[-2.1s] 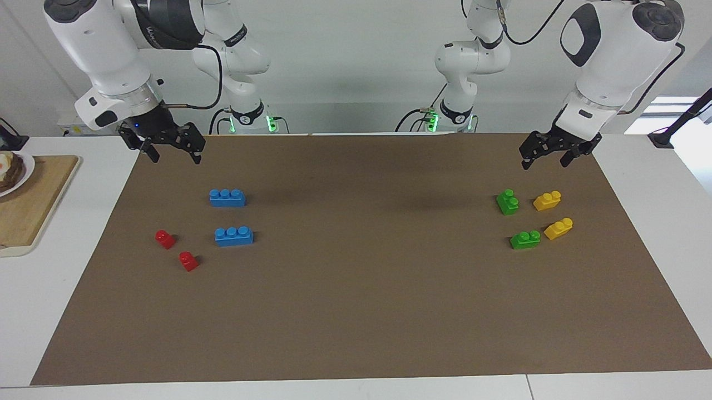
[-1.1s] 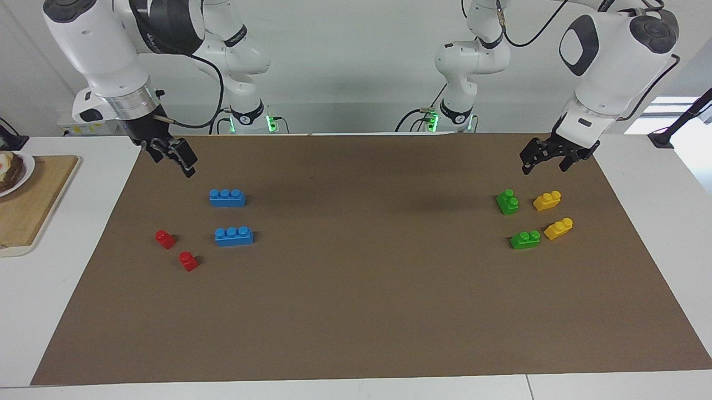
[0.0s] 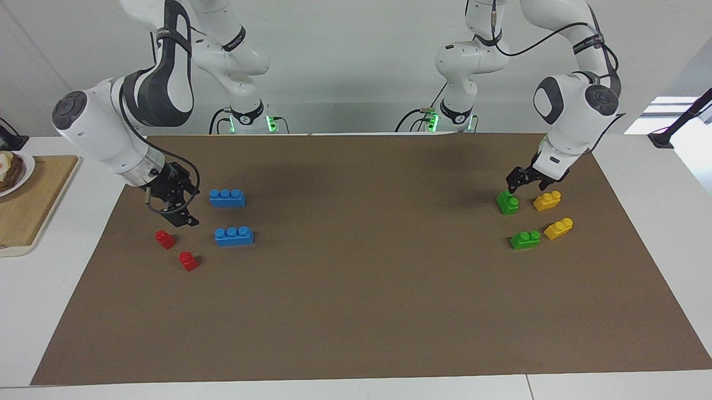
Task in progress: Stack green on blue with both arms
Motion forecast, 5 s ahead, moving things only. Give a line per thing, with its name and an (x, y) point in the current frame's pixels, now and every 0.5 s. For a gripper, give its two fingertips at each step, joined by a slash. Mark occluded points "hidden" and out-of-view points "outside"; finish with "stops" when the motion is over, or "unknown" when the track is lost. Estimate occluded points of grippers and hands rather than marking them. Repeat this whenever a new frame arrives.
blue brick: (234, 236) (234, 236) (234, 236) (234, 236) (234, 236) (234, 236) (234, 236) (239, 238) (296, 228) (367, 209) (374, 209)
green brick: (507, 202) (507, 202) (507, 202) (507, 202) (507, 203) (506, 204) (520, 198) (521, 192) (513, 187) (506, 183) (483, 184)
robot's left gripper: (512, 192)/(540, 189) (502, 195)/(528, 192) (498, 200)/(523, 197) (498, 202)/(520, 200) (503, 203)/(513, 202) (500, 204)/(510, 202) (513, 198)/(522, 196) (515, 193)/(523, 188) (506, 190)/(512, 184) (502, 187)/(506, 179) (495, 188)/(496, 179)
robot's right gripper: (197, 196)/(196, 224) (204, 205)/(204, 232) (212, 212)/(211, 238) (217, 218)/(216, 244) (222, 228)/(220, 253) (226, 229)/(224, 254) (227, 235)/(226, 251) (231, 241)/(230, 250) (289, 235)/(288, 245) (358, 210)/(359, 219) (365, 212)/(365, 221)

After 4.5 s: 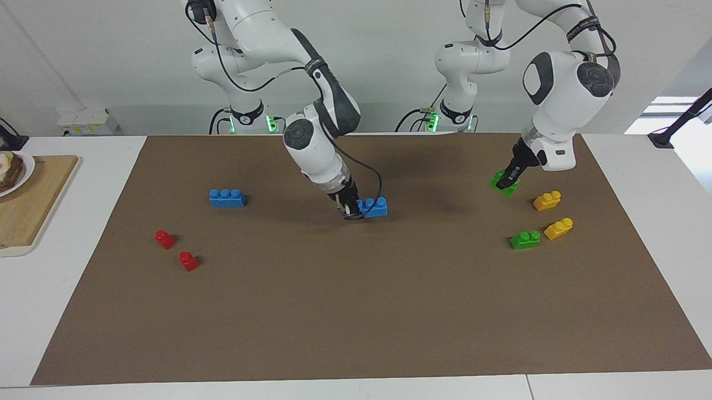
green brick: (505, 182) (482, 184) (458, 186) (422, 197) (395, 205) (384, 206) (380, 207) stops
robot's left gripper: (501, 187)/(506, 179) (494, 188)/(495, 179) (459, 192)/(457, 182) (423, 204)/(420, 194) (394, 210)/(391, 201) (382, 212)/(380, 203) (381, 212)/(379, 203) (378, 211)/(376, 202) (378, 212)/(377, 203) (380, 214)/(379, 202) (407, 223)/(401, 197)

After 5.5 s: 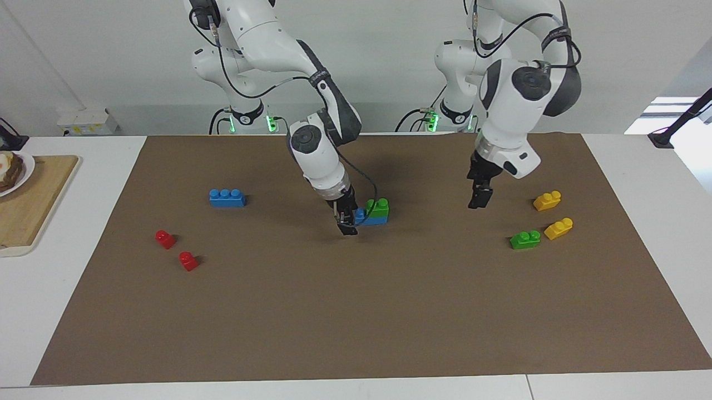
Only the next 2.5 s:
robot's left gripper: (474, 207)/(472, 180) (554, 184)/(559, 161) (537, 167)/(557, 152) (519, 158)/(545, 145) (529, 139)/(563, 133) (521, 149)/(556, 145)
robot's right gripper: (356, 211)/(355, 234) (333, 204)/(331, 231) (282, 198)/(295, 219) (210, 176)/(240, 183) (172, 155)/(209, 156) (164, 152)/(202, 154)

